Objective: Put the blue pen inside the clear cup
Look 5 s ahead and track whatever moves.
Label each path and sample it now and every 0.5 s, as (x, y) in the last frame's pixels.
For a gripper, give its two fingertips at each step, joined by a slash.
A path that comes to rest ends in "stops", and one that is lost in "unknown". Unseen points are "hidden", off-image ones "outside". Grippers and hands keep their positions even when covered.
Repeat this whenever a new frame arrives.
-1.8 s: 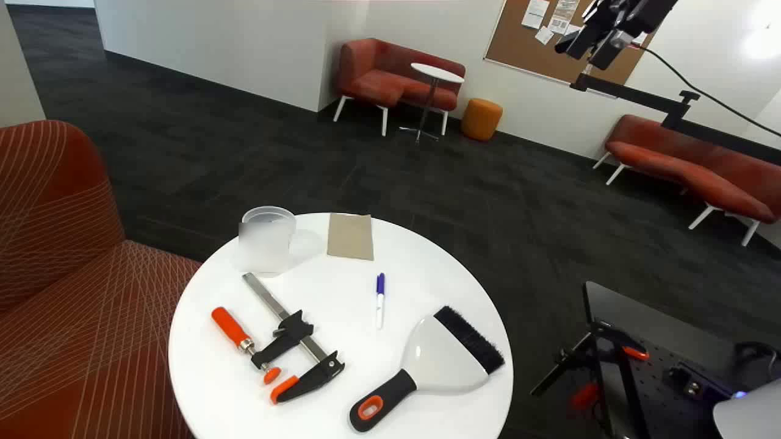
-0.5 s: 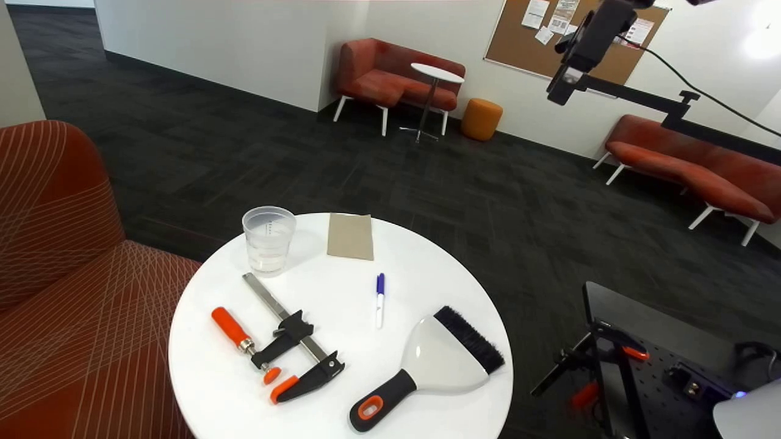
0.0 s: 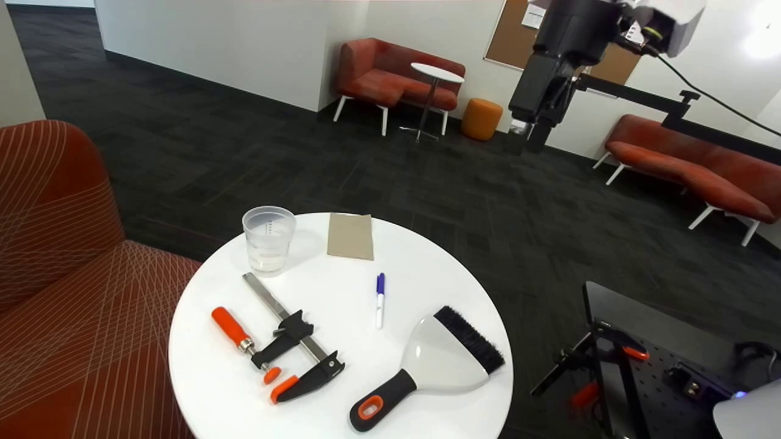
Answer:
gripper: (528, 151)/(509, 152) (518, 171)/(488, 164) (506, 187)/(463, 175) (462, 228)/(412, 213) (441, 262)/(393, 251) (434, 276)/(387, 267) (430, 277)/(384, 267) (413, 276)/(370, 267) (400, 278)/(360, 270) (397, 282)/(357, 274) (393, 284)/(362, 278)

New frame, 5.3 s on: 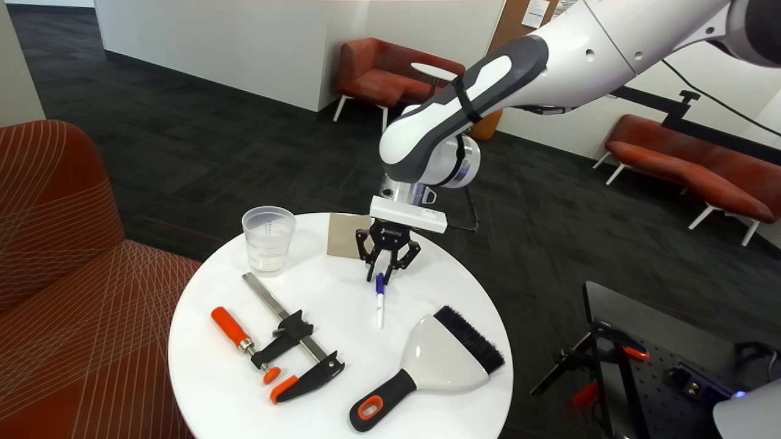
blue and white pen: (379, 300) (369, 279) (359, 259) (342, 210) (326, 188) (317, 180) (308, 171) (294, 169) (285, 177) (282, 190) (271, 217)
gripper: (385, 282)/(370, 279) (381, 281)/(373, 279) (367, 245)/(359, 243) (355, 187)/(347, 182) (334, 150)/(326, 145) (335, 153)/(327, 148) (323, 138)/(315, 133) (309, 134)/(301, 130) (297, 144)/(288, 140) (293, 156)/(285, 153) (290, 168)/(279, 166)

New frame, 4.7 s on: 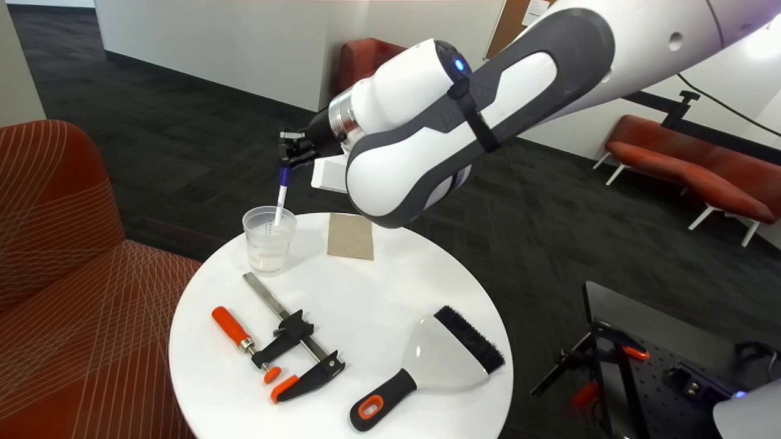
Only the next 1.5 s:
blue and white pen: (282, 195) (266, 228) (261, 235) (262, 235)
gripper: (291, 161)/(283, 159) (295, 169)/(274, 166) (305, 155)/(262, 146) (317, 122)/(273, 103)

